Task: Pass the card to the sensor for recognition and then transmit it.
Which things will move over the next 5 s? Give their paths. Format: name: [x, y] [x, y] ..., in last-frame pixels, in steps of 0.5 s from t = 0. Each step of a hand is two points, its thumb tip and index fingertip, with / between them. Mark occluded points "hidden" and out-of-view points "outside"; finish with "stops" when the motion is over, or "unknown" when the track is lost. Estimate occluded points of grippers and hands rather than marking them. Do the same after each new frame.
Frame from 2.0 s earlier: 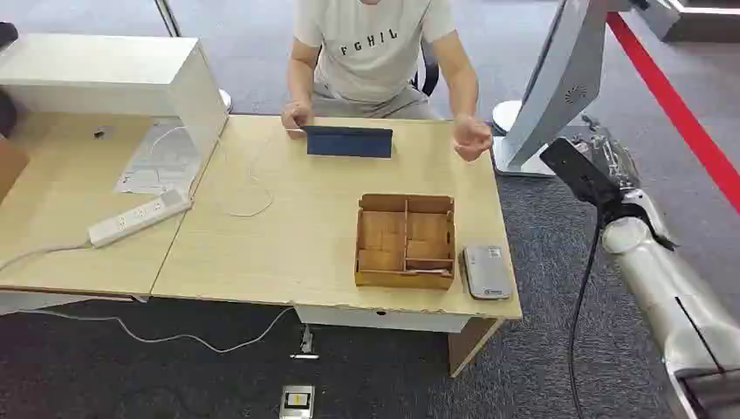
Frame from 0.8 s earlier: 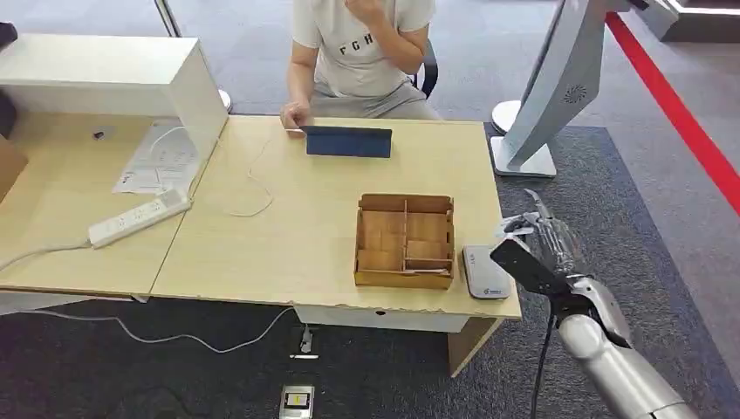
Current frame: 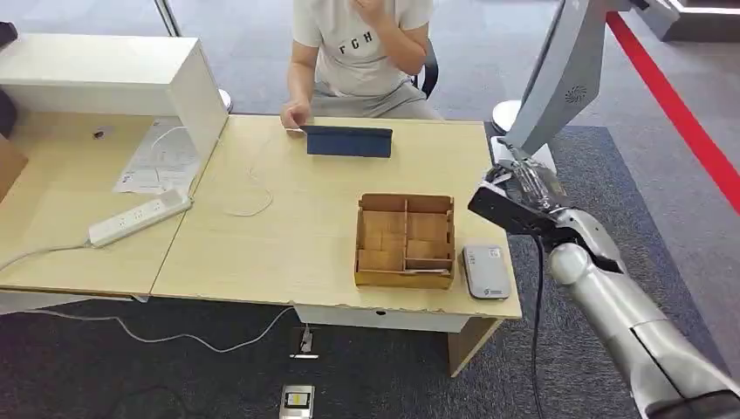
white card: [498, 177] [516, 192] [523, 219] [517, 240] [509, 250] [505, 257] [506, 270] [512, 263] [521, 243] [524, 221] [499, 190]
robot hand: [490, 177]/[505, 167] [508, 192]/[523, 180] [514, 219]/[529, 207] [508, 239]/[522, 227] [500, 248]/[513, 237] [498, 255]/[510, 244] [500, 269]/[512, 257] [505, 262]/[517, 251] [511, 243]/[526, 230] [512, 221]/[528, 208] [490, 190]/[503, 177]
human hand on the right: [354, 5]/[358, 0] [356, 4]/[362, 0] [357, 3]/[362, 0] [355, 6]/[361, 0] [352, 9]/[358, 1] [353, 9]/[359, 1] [360, 6]/[367, 0] [369, 9]/[376, 3] [380, 16]/[385, 8] [392, 29]/[397, 20] [407, 61]/[414, 58]

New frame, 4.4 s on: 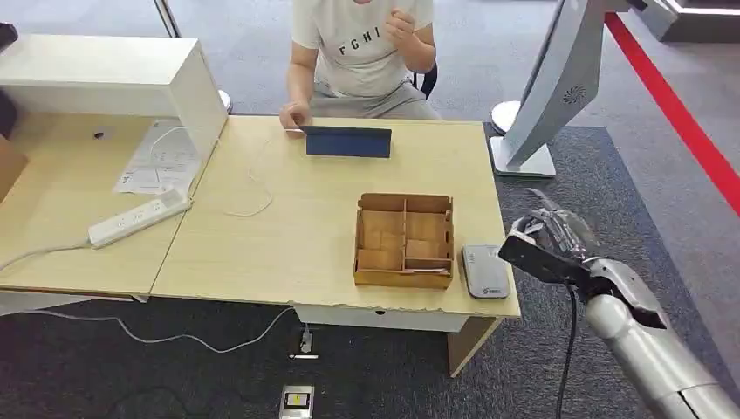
white card: [528, 227] [504, 196] [480, 166] [456, 135] [422, 120] [417, 135] stops
robot hand: [517, 227]/[533, 214] [494, 196]/[508, 183] [472, 166]/[482, 152] [450, 135]/[457, 122] [451, 137]/[444, 108] [516, 116]/[513, 88] [622, 138]/[613, 92] [632, 233]/[618, 178] [564, 261]/[556, 207] [503, 255]/[506, 202] [492, 249]/[506, 196]
human hand on the right: [388, 22]/[393, 13] [404, 55]/[411, 51] [420, 88]/[429, 88] [436, 120]/[446, 126] [423, 112]/[428, 125] [413, 123]/[422, 135] [411, 137]/[421, 154] [413, 138]/[422, 157] [413, 138]/[423, 156] stops

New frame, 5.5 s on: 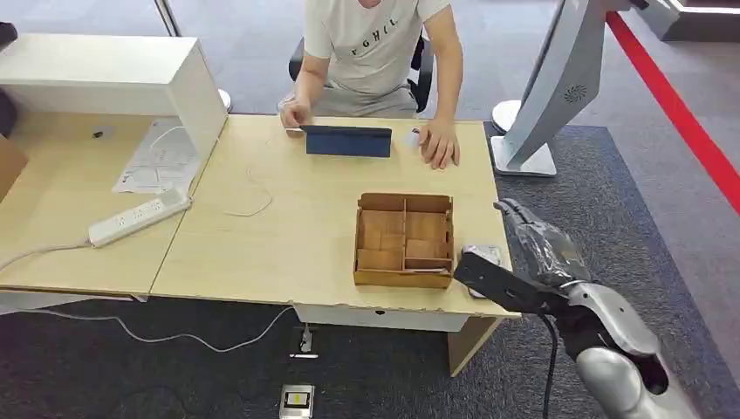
robot hand: [474, 255]/[495, 205] [465, 262]/[476, 214] [455, 258]/[458, 207] [448, 253]/[449, 203] [445, 251]/[444, 205] [448, 274]/[445, 230] [445, 282]/[436, 231] [456, 262]/[451, 201] [466, 267]/[465, 211] [474, 288]/[476, 242] [473, 291]/[476, 246]

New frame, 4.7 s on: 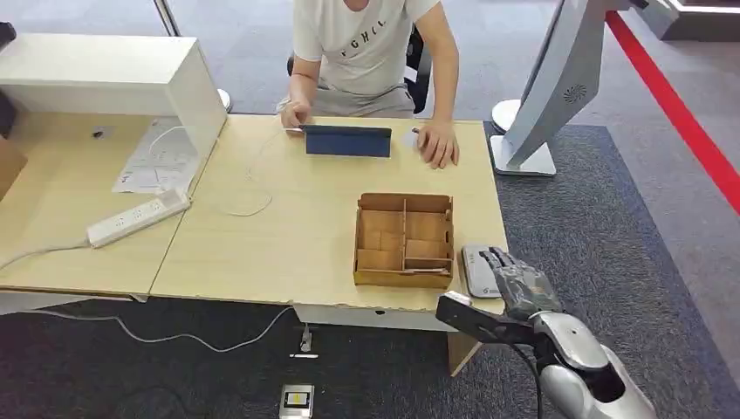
robot hand: [476, 295]/[480, 252] [471, 289]/[474, 243] [466, 283]/[468, 233] [454, 281]/[454, 230] [443, 280]/[441, 230] [436, 279]/[435, 231] [430, 278]/[429, 233] [419, 275]/[415, 228] [418, 275]/[413, 230] [420, 275]/[419, 231] [423, 275]/[424, 231]
human hand on the left: [308, 117]/[298, 127] [308, 117]/[298, 127] [309, 118]/[298, 127] [308, 117]/[298, 127] [307, 116]/[298, 127] [308, 114]/[302, 123] [310, 111]/[305, 119] [323, 101]/[317, 109] [339, 92]/[330, 98] [342, 94]/[333, 101] [341, 99]/[334, 107]
human hand on the right: [419, 142]/[425, 161] [419, 142]/[425, 161] [419, 142]/[425, 161] [422, 144]/[427, 161] [424, 143]/[428, 161] [417, 137]/[423, 154] [409, 131]/[417, 148] [408, 128]/[417, 145] [408, 123]/[417, 139] [410, 125]/[420, 140] [412, 129]/[424, 143]

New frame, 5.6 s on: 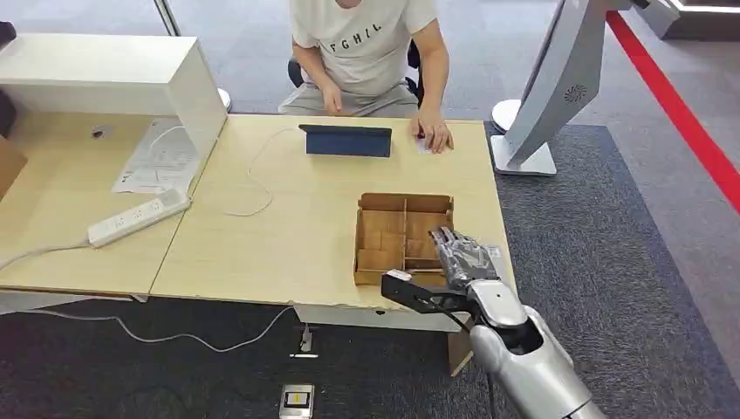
beige card: [427, 272] [427, 272] [427, 272] [428, 266] [429, 259] [435, 229] [438, 173] [442, 117] [464, 118] [473, 127] [448, 130]
robot hand: [425, 275]/[431, 231] [426, 272]/[432, 227] [427, 269]/[432, 223] [428, 267]/[434, 234] [430, 265]/[436, 249] [432, 237]/[435, 219] [438, 183]/[440, 162] [444, 128]/[445, 105] [464, 127]/[471, 105] [474, 136]/[479, 110] [550, 160]/[556, 132]
human hand on the left: [340, 105]/[334, 115] [340, 105]/[339, 114] [341, 105]/[344, 114] [342, 105]/[344, 113] [342, 104]/[343, 113] [318, 83]/[314, 96] [301, 101]/[296, 114] [284, 119]/[277, 132] stops
human hand on the right: [415, 134]/[428, 147] [415, 135]/[428, 148] [415, 135]/[428, 148] [415, 135]/[428, 148] [415, 135]/[428, 148] [416, 135]/[430, 147] [410, 117]/[422, 129] [405, 99]/[414, 110] [430, 115]/[446, 127] [453, 129]/[466, 133] [437, 129]/[447, 135]

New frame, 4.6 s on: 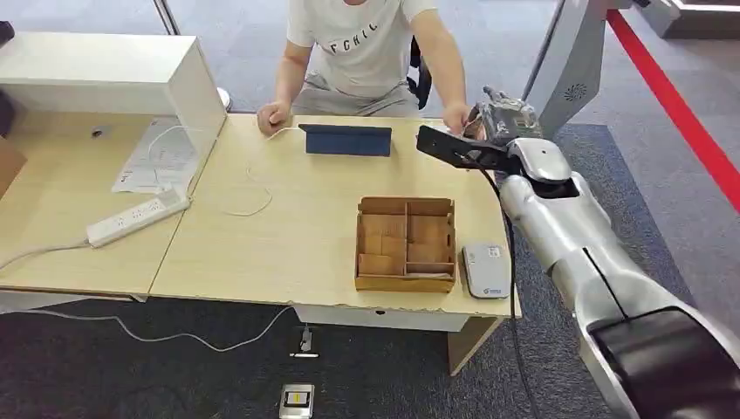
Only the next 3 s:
beige card: [474, 127] [442, 130] [420, 136] [415, 141] [413, 140] [414, 139] [414, 127]
robot hand: [475, 137]/[480, 110] [568, 166]/[574, 137] [624, 183]/[631, 154] outside outside outside outside
human hand on the right: [456, 131]/[468, 133] [432, 129]/[442, 135] [415, 128]/[423, 141] [408, 128]/[419, 146] [406, 126]/[416, 144] [408, 128]/[415, 147] [412, 127]/[421, 137]

